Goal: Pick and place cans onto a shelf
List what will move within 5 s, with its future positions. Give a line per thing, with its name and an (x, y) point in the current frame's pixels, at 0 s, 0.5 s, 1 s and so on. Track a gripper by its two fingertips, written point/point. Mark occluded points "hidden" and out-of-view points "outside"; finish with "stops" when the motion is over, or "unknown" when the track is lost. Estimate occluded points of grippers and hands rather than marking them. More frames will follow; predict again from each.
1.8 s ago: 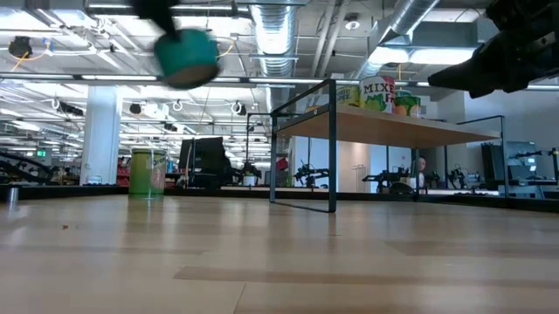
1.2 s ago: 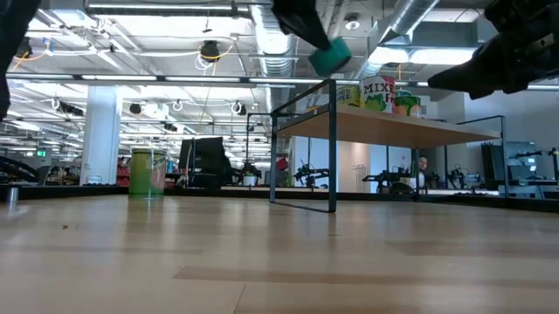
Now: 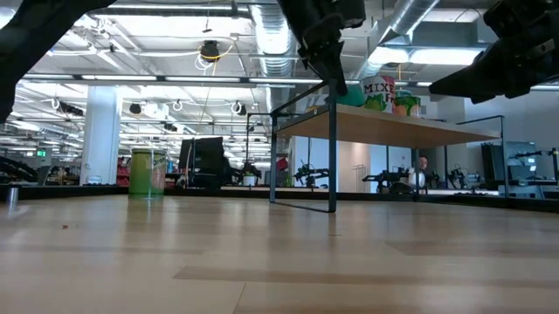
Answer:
robot's left gripper: (344, 94)/(344, 94) (344, 93)/(345, 93) (355, 91)/(355, 91) (352, 104)/(352, 104) (348, 104)/(348, 104) (350, 71)/(350, 71) (322, 42)/(322, 42) (212, 92)/(212, 92) (150, 137)/(152, 139) (154, 150)/(157, 154) (155, 157)/(156, 158)

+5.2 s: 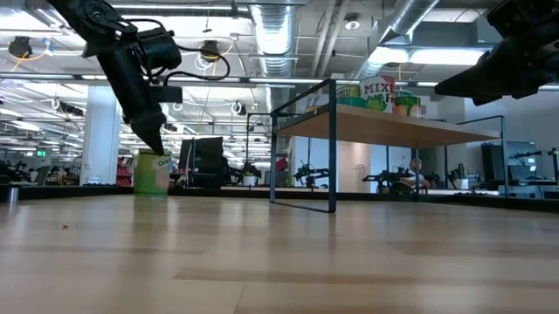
green can of oranges: (152, 173) (178, 154) (224, 123) (325, 135) (425, 147) (431, 157) (441, 173) (444, 187) (417, 187) (390, 187) (354, 186)
robot's left gripper: (161, 155)/(161, 156) (177, 121)/(177, 121) (218, 73)/(218, 73) (350, 53)/(350, 53) (427, 75)/(427, 75) (430, 84)/(430, 84) (433, 83)/(433, 83) (428, 17)/(430, 15) outside (253, 97)/(253, 97) (253, 127)/(253, 127)
robot's right gripper: (438, 86)/(437, 86) (438, 62)/(437, 63) (443, 51)/(443, 52) (459, 42)/(458, 43) (465, 38)/(464, 39) (465, 39)/(464, 40) (466, 39)/(464, 40) (466, 42)/(465, 43) (467, 99)/(462, 104) (434, 130)/(425, 144) (397, 148)/(393, 159)

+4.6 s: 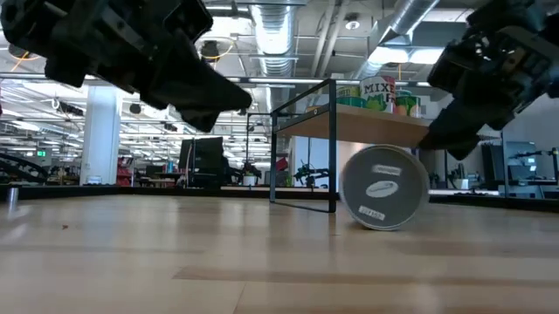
green can of oranges: (384, 187) (347, 186) (310, 186) (344, 186) (414, 188) (437, 189) (442, 189) (452, 189) (468, 185) (449, 164) (377, 169)
robot's left gripper: (249, 98)/(249, 98) (252, 146)/(252, 146) (280, 198)/(280, 198) (302, 176)/(302, 176) (301, 176)/(301, 176) (300, 175)/(300, 175) (280, 197)/(280, 197) (253, 211)/(253, 211) stops
robot's right gripper: (427, 128)/(417, 145) (393, 154)/(391, 161) (373, 160)/(371, 167) (371, 145)/(365, 165) (397, 151)/(391, 168) (417, 158)/(412, 172) (408, 96)/(409, 135) (380, 139)/(419, 170) (412, 219)/(442, 214) (387, 151)/(397, 162) (311, 114)/(327, 131)

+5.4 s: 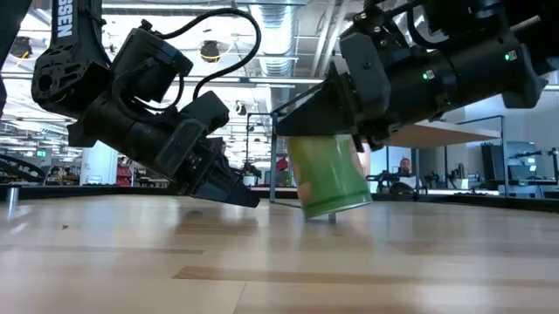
green can of oranges: (328, 171) (328, 168) (328, 168) (328, 168) (328, 168) (328, 168) (331, 169) (356, 153) (419, 108) (460, 92) (473, 95)
robot's right gripper: (280, 136)/(298, 149) (283, 140)/(300, 155) (284, 110)/(300, 131) (318, 68)/(322, 94) (335, 77)/(333, 79) (360, 102)/(344, 103) (361, 126)/(346, 122) (359, 126)/(358, 126) (431, 55)/(431, 55) (453, 60)/(453, 60) (445, 72)/(445, 72)

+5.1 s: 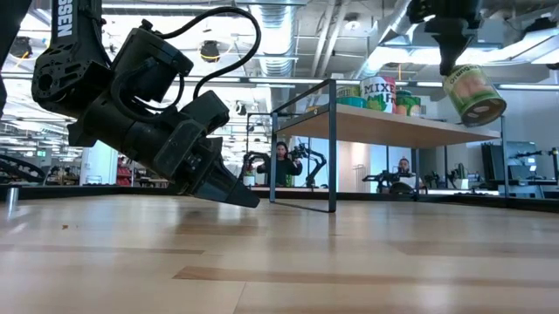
green can of oranges: (473, 95) (462, 92) (435, 102) (444, 108) (452, 108) (443, 109) (439, 110) (470, 126) (397, 187) (357, 187) (345, 187)
robot's right gripper: (443, 73)/(443, 73) (439, 68)/(439, 68) (432, 64)/(432, 64) (446, 68)/(447, 68) (462, 76)/(469, 77) (464, 89)/(484, 87) (428, 89)/(435, 91) (433, 106)/(436, 106) (454, 96)/(455, 96) (429, 107)/(430, 107) (390, 177)/(401, 175)

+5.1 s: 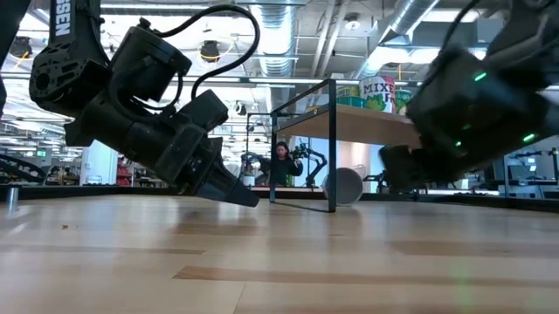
green can of oranges: (342, 187) (318, 186) (295, 186) (297, 186) (307, 186) (318, 187) (327, 186) (322, 186) (311, 186) (315, 186) (326, 186)
robot's left gripper: (257, 203)/(257, 203) (254, 208)/(254, 208) (266, 182)/(266, 182) (273, 164)/(283, 166) (282, 154)/(294, 158) (275, 161)/(281, 162) (288, 149)/(288, 149) (286, 158)/(286, 158) (284, 160)/(284, 161) (287, 186)/(299, 191) (296, 175)/(314, 180)
robot's right gripper: (383, 178)/(399, 175) (365, 201)/(373, 199) (380, 183)/(380, 183) (360, 181)/(361, 181) (360, 183)/(361, 183) (352, 177)/(352, 177) (365, 191)/(365, 191) (343, 190)/(345, 190) (333, 201)/(337, 201) (354, 196)/(354, 195) (354, 196)/(354, 196)

